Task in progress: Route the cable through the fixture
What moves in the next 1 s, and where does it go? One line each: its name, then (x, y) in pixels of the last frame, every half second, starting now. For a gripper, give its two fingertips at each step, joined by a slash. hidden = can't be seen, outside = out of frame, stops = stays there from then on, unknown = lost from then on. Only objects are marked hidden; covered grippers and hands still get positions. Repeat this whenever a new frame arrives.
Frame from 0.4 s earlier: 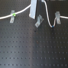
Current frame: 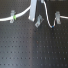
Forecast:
white cable with colored tape: (36, 14) (35, 17) (35, 18)
robot gripper: (36, 1)/(42, 3) (33, 7)/(39, 9) (31, 11)/(37, 13)

